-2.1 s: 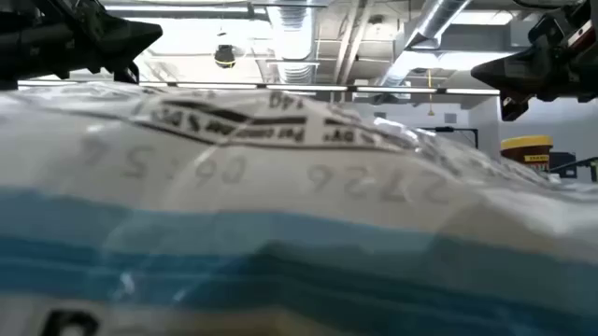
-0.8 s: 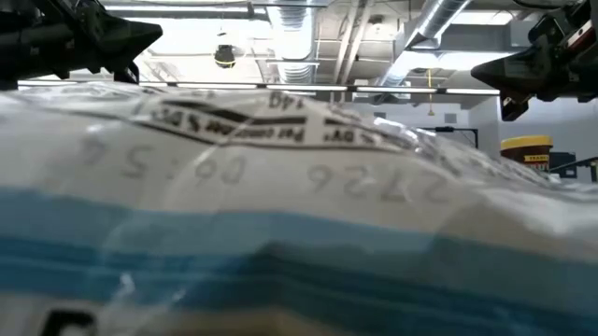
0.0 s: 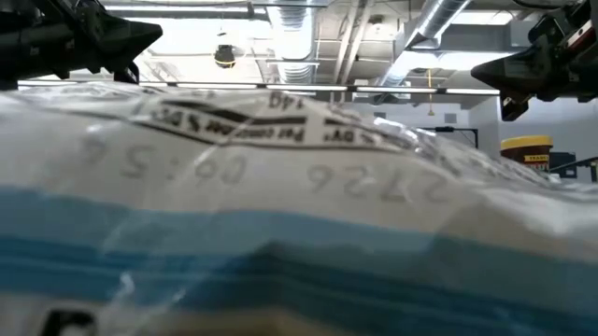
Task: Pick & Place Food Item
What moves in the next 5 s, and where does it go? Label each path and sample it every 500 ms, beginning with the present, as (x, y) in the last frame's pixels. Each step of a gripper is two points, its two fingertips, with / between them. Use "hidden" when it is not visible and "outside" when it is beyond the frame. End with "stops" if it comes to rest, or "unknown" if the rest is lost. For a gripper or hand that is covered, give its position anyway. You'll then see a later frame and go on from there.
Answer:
robot's left gripper: (162, 31)/(162, 31) (162, 31)/(162, 31) (162, 31)/(162, 31) (162, 31)/(162, 31) (162, 31)/(162, 31) (162, 31)/(162, 31) (162, 31)/(162, 31) (162, 31)/(162, 31) (162, 31)/(162, 31) (163, 28)/(163, 28) outside
robot's right gripper: (473, 74)/(473, 74) (473, 74)/(473, 74) (473, 74)/(473, 74) (473, 74)/(473, 74) (473, 74)/(473, 74) (473, 74)/(473, 74) (473, 74)/(473, 74) (473, 74)/(473, 74) (473, 74)/(473, 74) (473, 73)/(473, 73) (481, 22)/(481, 22)

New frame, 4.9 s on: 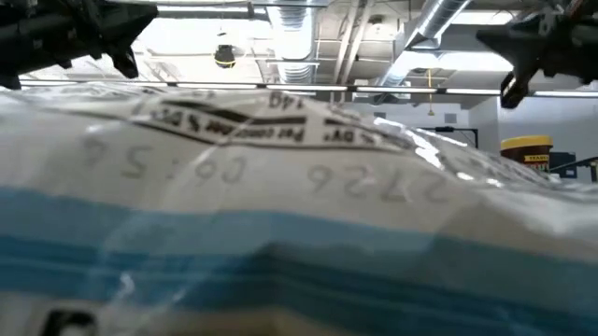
robot's left gripper: (157, 9)/(157, 9) outside outside (172, 8)/(172, 8) outside outside stops
robot's right gripper: (477, 36)/(477, 36) outside (482, 47)/(482, 47) (525, 94)/(525, 94) (570, 112)/(570, 112) outside outside outside outside outside outside

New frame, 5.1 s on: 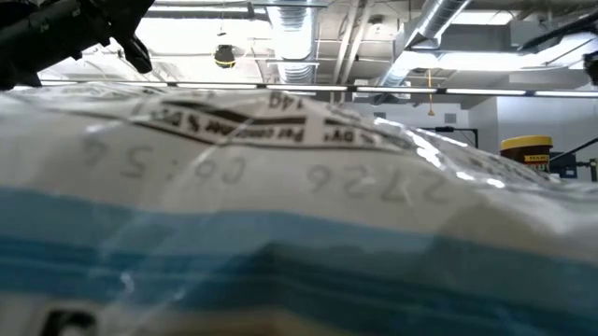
brown jar with yellow lid: (527, 166) (527, 166) (527, 166) (527, 166) (527, 166) (523, 166) (515, 166) stops

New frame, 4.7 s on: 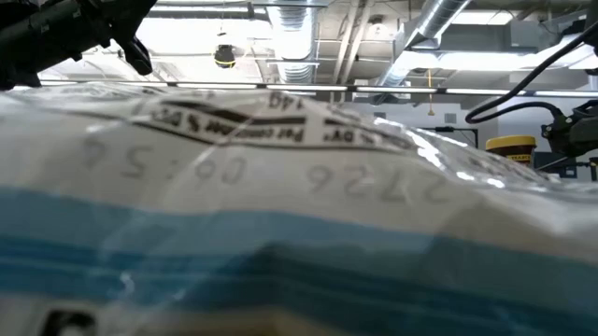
spice jar with black cap: hidden hidden (564, 108) (517, 88) (468, 73) (412, 77) (355, 82) (324, 87) (299, 89) (297, 84) (294, 78)
robot's left gripper: outside outside outside outside outside outside (181, 5)/(181, 5) (238, 41)/(238, 41) (249, 50)/(248, 45) (255, 73)/(257, 49) (280, 75)/(283, 49)
robot's right gripper: outside outside (571, 125)/(586, 125) (483, 85)/(497, 87) (457, 91)/(473, 93) (409, 103)/(422, 105) (340, 90)/(347, 99) (295, 111)/(301, 119) (286, 100)/(293, 109) (282, 86)/(287, 98) (280, 79)/(284, 92)

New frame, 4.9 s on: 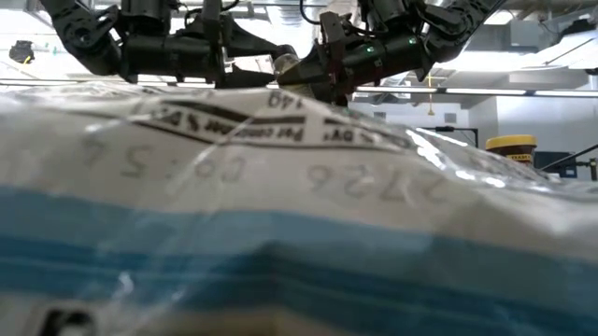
spice jar with black cap: (294, 78) (294, 78) (293, 78) (292, 79) (289, 83) (287, 86) (285, 89) hidden hidden hidden hidden
robot's left gripper: (275, 75)/(277, 48) (292, 73)/(296, 47) (296, 71)/(301, 47) (297, 69)/(300, 49) (297, 70)/(300, 51) (294, 76)/(300, 59) (289, 89)/(297, 77) (276, 115)/(287, 110) (277, 142)/(288, 140) (275, 156)/(286, 155) (274, 153)/(289, 152)
robot's right gripper: (281, 79)/(285, 93) (280, 78)/(284, 92) (281, 80)/(285, 94) (281, 80)/(285, 95) (282, 81)/(288, 104) (293, 79)/(299, 101) (319, 84)/(326, 102) (341, 83)/(351, 96) stops

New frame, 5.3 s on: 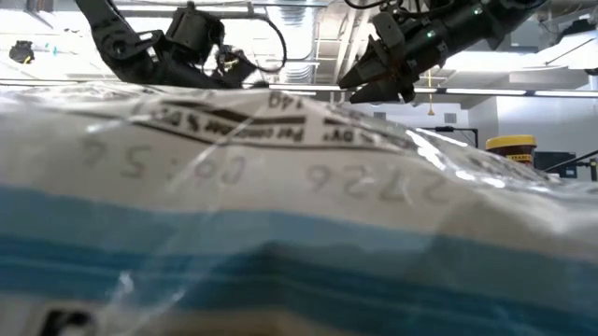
brown jar with yellow lid: (511, 166) (511, 166) (511, 166) (510, 167) (508, 168) (506, 169) (504, 170) (500, 170) stops
robot's left gripper: (272, 132)/(288, 127) (270, 85)/(280, 70) (274, 67)/(279, 46) stops
robot's right gripper: (341, 86)/(350, 99) (381, 95)/(390, 110) (474, 104)/(484, 121) (512, 119)/(522, 130) (516, 136)/(525, 141) (513, 165)/(524, 168) (498, 180)/(510, 182) (483, 171)/(495, 175) (483, 176)/(494, 179) stops

